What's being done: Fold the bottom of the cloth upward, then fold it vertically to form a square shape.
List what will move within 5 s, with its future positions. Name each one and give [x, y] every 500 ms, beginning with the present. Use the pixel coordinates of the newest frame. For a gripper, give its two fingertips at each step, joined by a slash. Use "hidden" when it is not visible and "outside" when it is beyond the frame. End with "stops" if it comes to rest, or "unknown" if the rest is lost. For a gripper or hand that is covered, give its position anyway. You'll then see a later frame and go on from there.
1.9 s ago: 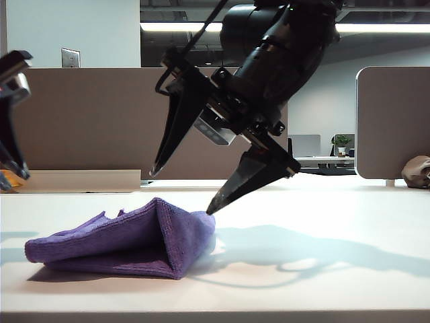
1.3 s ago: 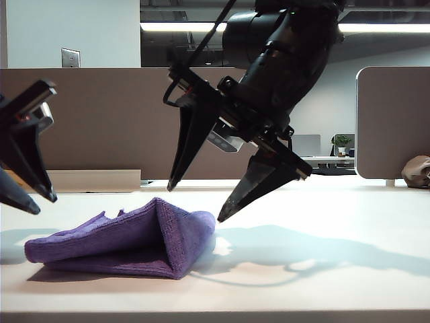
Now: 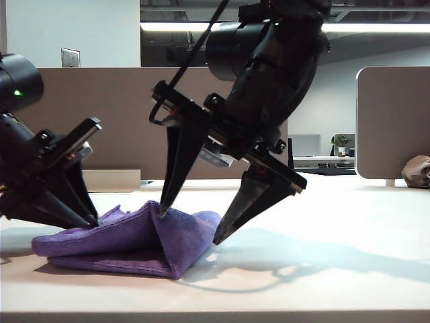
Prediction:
purple cloth: [134, 242] [138, 240] [138, 242] [140, 244] [149, 247] [151, 246] [151, 246] [151, 246] [151, 248] [154, 247] [160, 242]
robot's left gripper: [96, 231]/[102, 225] [104, 226]/[111, 220] [104, 227]/[110, 222] [104, 227]/[110, 222] [104, 229]/[110, 223] [114, 173]/[119, 168] [100, 163]/[101, 163] [109, 192]/[110, 191] [112, 248]/[113, 247] [113, 245]/[114, 245] [137, 186]/[138, 186]
robot's right gripper: [161, 215]/[214, 242] [149, 205]/[201, 236] [150, 213]/[200, 240] [164, 243]/[206, 262] [175, 237]/[214, 255] [171, 195]/[211, 217] [188, 181]/[190, 183] [174, 210]/[177, 212] [169, 222]/[177, 226] [181, 255]/[198, 263] [182, 208]/[186, 210]

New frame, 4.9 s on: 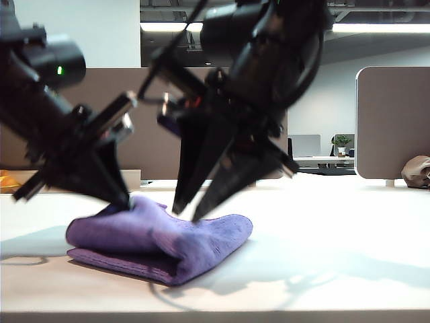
robot's left gripper: [130, 213]/[131, 213] [111, 199]/[112, 198] [107, 109]/[108, 108] [67, 10]/[67, 10] outside outside outside outside outside outside outside
robot's right gripper: [178, 220]/[196, 230] [184, 210]/[187, 212] [178, 123]/[179, 124] [196, 6]/[196, 7] outside outside outside [350, 47]/[350, 48] [354, 123]/[355, 123] [382, 185]/[383, 185] [378, 194]/[379, 194]

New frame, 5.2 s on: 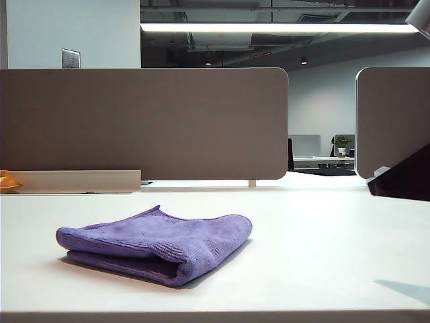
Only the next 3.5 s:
robot's right gripper: [374, 188]/[374, 188] [374, 189]/[375, 189] [374, 149]/[375, 149] outside outside outside outside outside

